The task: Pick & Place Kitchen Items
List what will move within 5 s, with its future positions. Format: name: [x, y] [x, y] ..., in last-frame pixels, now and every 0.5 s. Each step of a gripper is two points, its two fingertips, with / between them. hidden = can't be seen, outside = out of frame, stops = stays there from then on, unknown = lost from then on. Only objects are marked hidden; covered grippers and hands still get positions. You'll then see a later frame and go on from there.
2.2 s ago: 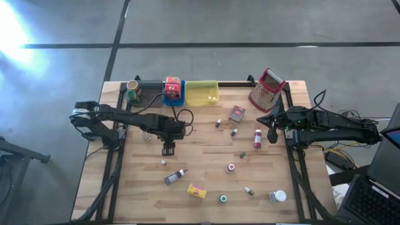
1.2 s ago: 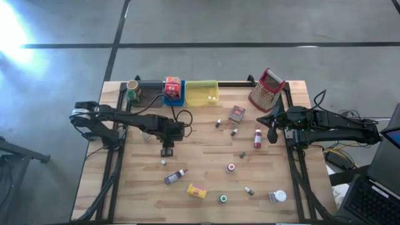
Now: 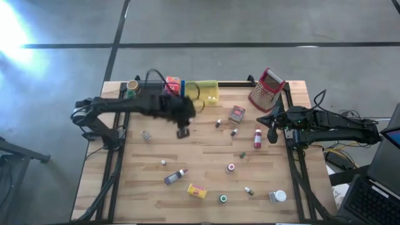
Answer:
small white-capped bottle: [190, 119] hidden hidden hidden hidden hidden hidden hidden hidden hidden [191, 88]
robot's left gripper: [190, 117]/[191, 120] [195, 82]/[197, 85] [194, 75]/[196, 77] [192, 73]/[194, 74] [190, 78]/[193, 80] [188, 83]/[191, 84] [188, 84]/[191, 86] [188, 86]/[190, 88] [188, 86]/[191, 88] [187, 84]/[190, 87] [193, 80]/[196, 82]

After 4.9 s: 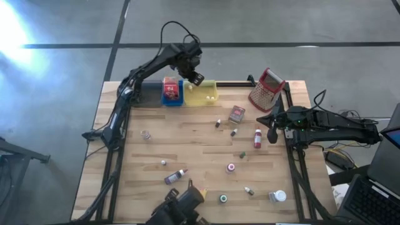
robot's left gripper: [190, 79]/[194, 82] [193, 88]/[196, 92] [187, 106]/[188, 112] [173, 126]/[174, 132] [165, 146]/[164, 153] [167, 161]/[166, 167] [178, 172]/[174, 180] [185, 176]/[179, 186] [190, 178]/[184, 189] [192, 179]/[186, 192] [195, 180]/[188, 193]

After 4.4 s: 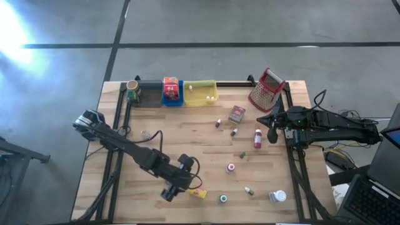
yellow carton: [197, 191] [197, 191] [197, 191] [197, 191] [197, 191] [194, 172] [189, 148] [180, 110] [176, 102] [173, 96] [173, 95]
robot's left gripper: [192, 179]/[186, 191] [194, 182]/[187, 195] [196, 183]/[189, 195] [198, 183]/[191, 195] [197, 185]/[192, 193] [196, 181]/[191, 189] [188, 139]/[186, 148] [177, 104]/[177, 112] [172, 93]/[172, 100] [170, 90]/[170, 97] [169, 90]/[169, 97]

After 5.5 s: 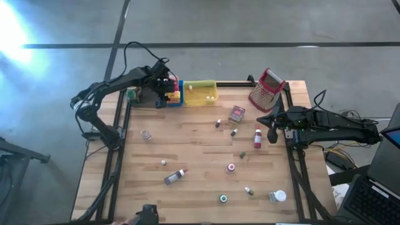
robot's left gripper: [170, 93]/[170, 100] [169, 92]/[169, 99] [169, 90]/[169, 99] [166, 89]/[166, 98] [165, 87]/[165, 96] [165, 82]/[167, 91] [167, 83]/[169, 91] [168, 86]/[169, 89] [169, 87]/[170, 90] [169, 89]/[170, 92] [166, 85]/[167, 87]

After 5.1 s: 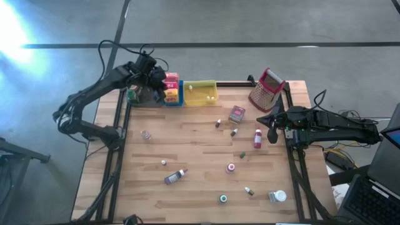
robot's left gripper: [166, 86]/[167, 89] [174, 107]/[174, 110] [167, 137]/[166, 141] [157, 166]/[155, 170] [162, 166]/[161, 170] [163, 160]/[162, 165] [162, 157]/[161, 162] [163, 158]/[162, 163] stops

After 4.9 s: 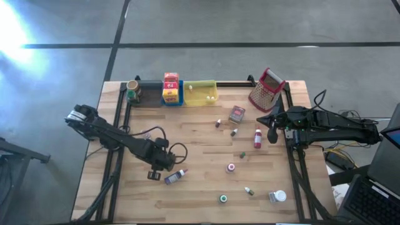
robot's left gripper: [165, 160]/[164, 165] [165, 160]/[164, 164] [166, 160]/[165, 164] [190, 137]/[189, 140] [194, 88]/[195, 91] [193, 81]/[194, 84] [188, 80]/[189, 82] [188, 81]/[189, 84] [185, 85]/[186, 87] [186, 84]/[186, 87] [189, 78]/[189, 81]

